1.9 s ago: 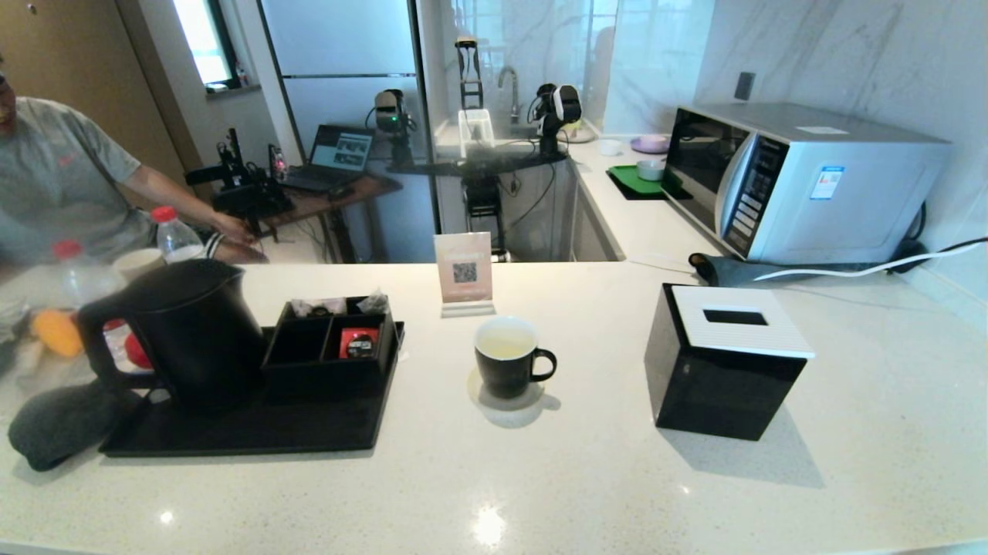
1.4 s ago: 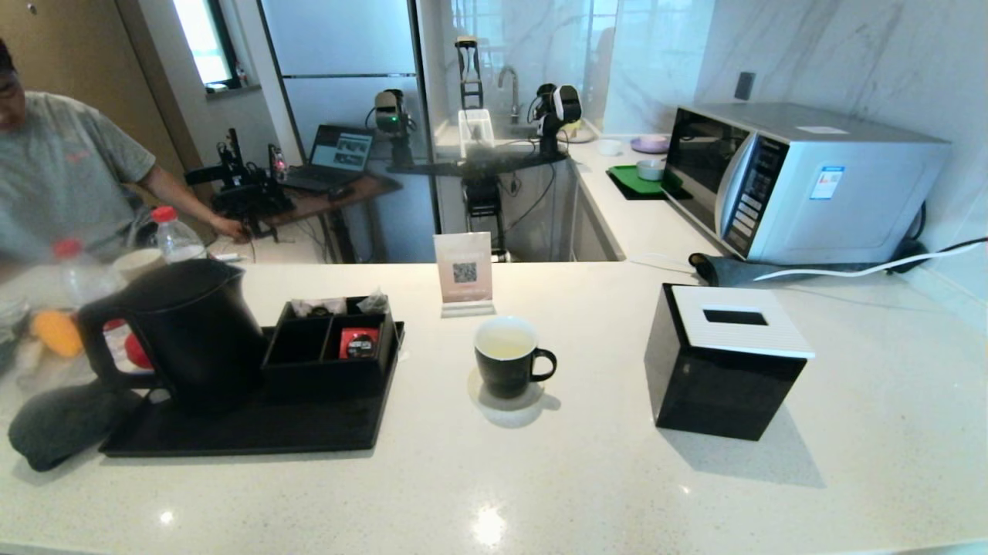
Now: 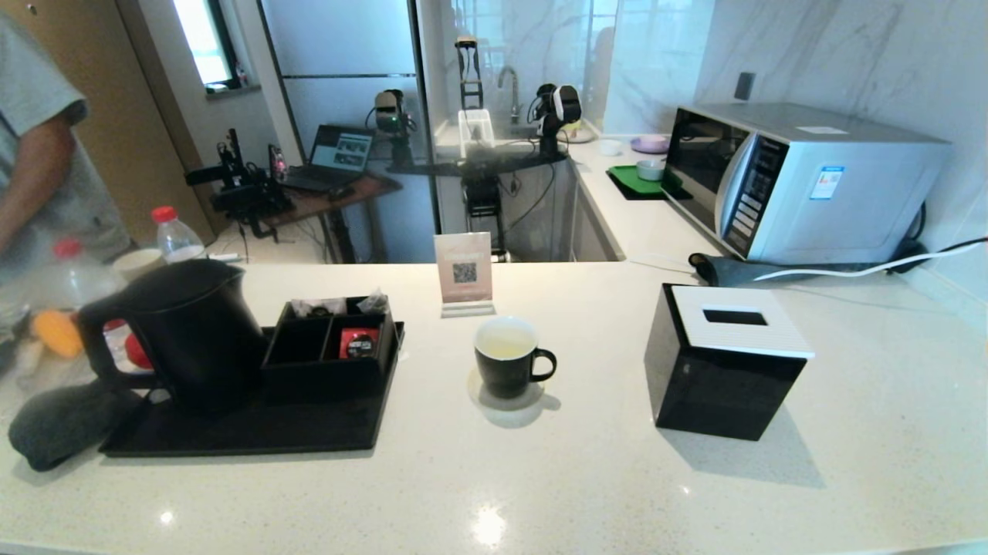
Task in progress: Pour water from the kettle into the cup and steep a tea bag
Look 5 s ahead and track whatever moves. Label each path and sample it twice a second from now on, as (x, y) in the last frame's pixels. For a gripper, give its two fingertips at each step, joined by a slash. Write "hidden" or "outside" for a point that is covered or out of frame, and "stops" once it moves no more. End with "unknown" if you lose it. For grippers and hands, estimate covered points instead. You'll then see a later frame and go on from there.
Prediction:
robot's left gripper: outside outside outside outside outside/(31, 389) (24, 406)/(103, 384) (23, 378)/(114, 355) (33, 366)/(125, 343) (39, 351)/(130, 329) (39, 335)/(131, 314) (35, 319)/(127, 299)

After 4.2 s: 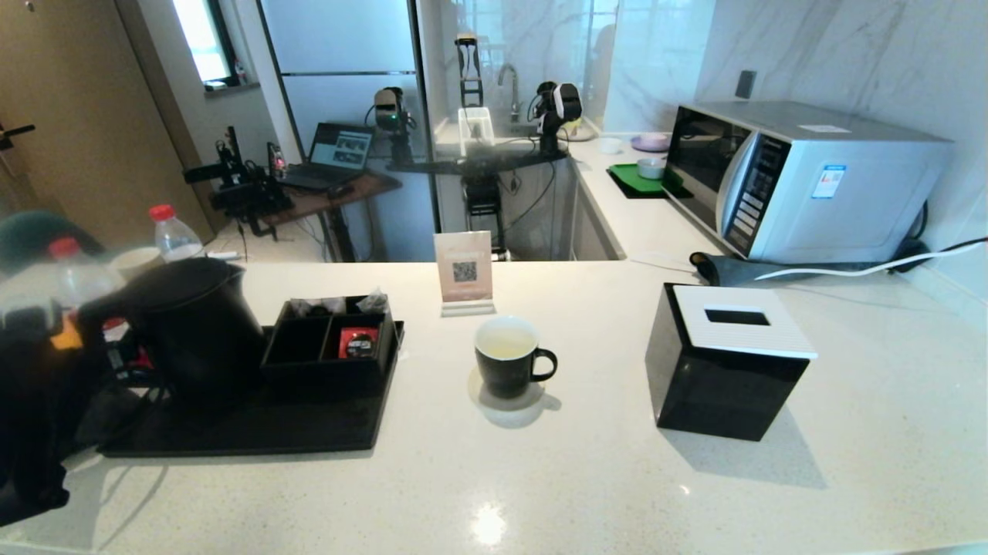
robot's left gripper: (41, 344)/(132, 322) (36, 327)/(128, 306) (42, 313)/(133, 295) (45, 307)/(135, 291) (70, 305)/(113, 297) (85, 309)/(108, 304) (90, 310)/(113, 306) (81, 315)/(126, 306) (69, 315)/(140, 303) (76, 312)/(152, 302) (85, 307)/(159, 301)

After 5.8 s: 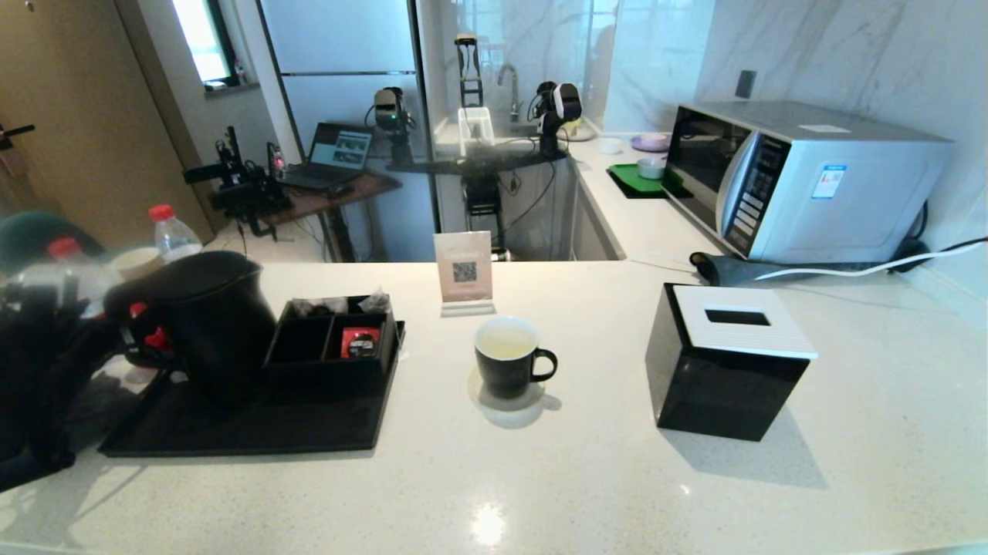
black electric kettle: (204, 321) (207, 319) (210, 318) (206, 318) (201, 321) (194, 325) (184, 324) (174, 318) (166, 311) (171, 305) (204, 294)
robot's left gripper: (88, 295)/(163, 291) (95, 287)/(169, 284) (106, 284)/(167, 282) (127, 284)/(145, 283) (128, 285)/(145, 284) (119, 286)/(137, 285) (96, 279)/(116, 277) (80, 268)/(101, 267) (65, 255)/(87, 253) (49, 250)/(73, 249) (63, 229)/(87, 229)

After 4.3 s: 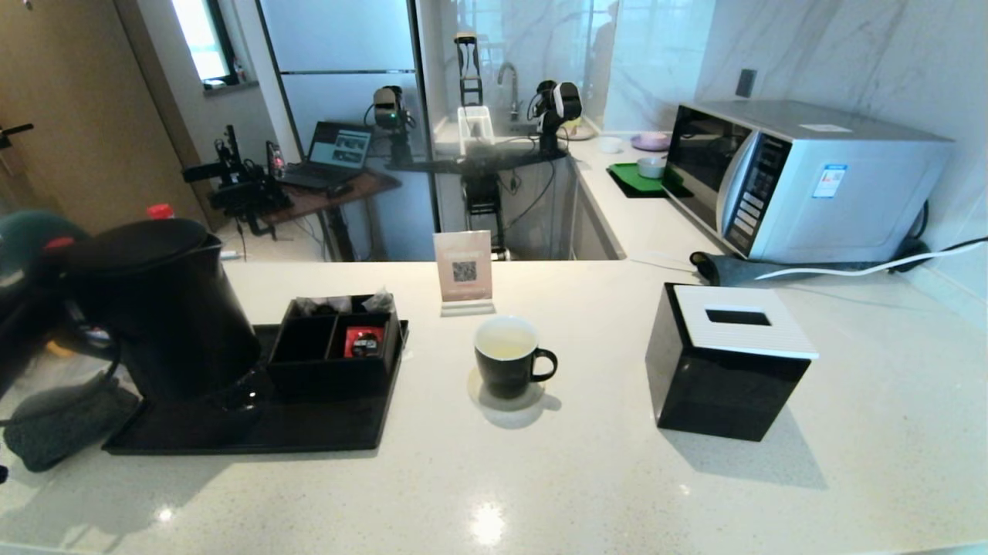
black electric kettle: (161, 308) (193, 297) (226, 286) (261, 277) (329, 288) (379, 300) (395, 315) (402, 322) (409, 336) (403, 345) (400, 348)
robot's left gripper: (53, 252)/(77, 251) (50, 238)/(75, 237) (97, 218)/(121, 218) (165, 205)/(187, 205) (237, 209)/(259, 210) (281, 223)/(304, 226) (301, 240)/(323, 243) (318, 244)/(339, 248) (330, 254)/(350, 260) (330, 263)/(350, 269) (330, 271)/(350, 279)

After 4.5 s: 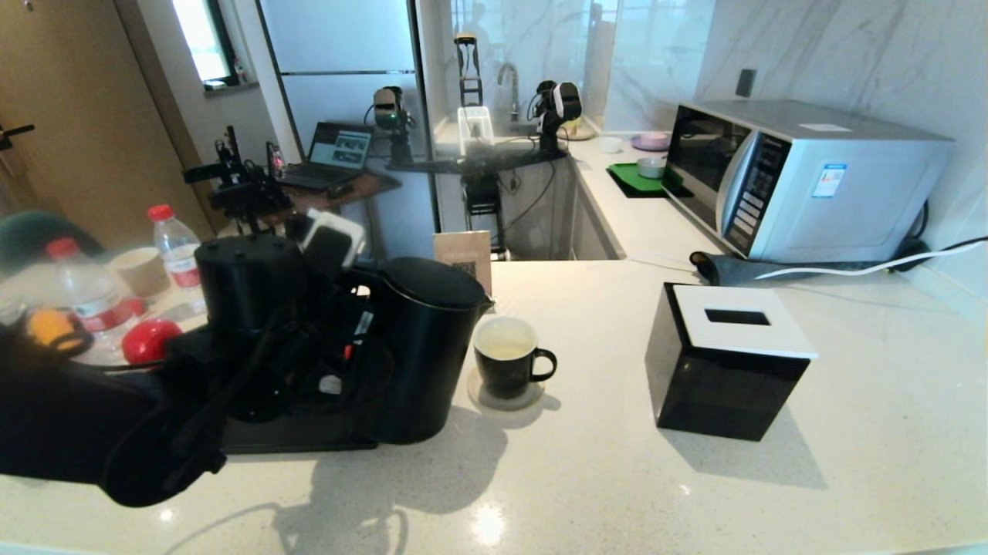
robot's left gripper: (330, 264)/(350, 270) (329, 271)/(349, 278) (327, 266)/(347, 274) (322, 261)/(342, 270) (332, 254)/(351, 263) (344, 249)/(362, 258) (349, 249)/(366, 259) (349, 244)/(365, 254) stops

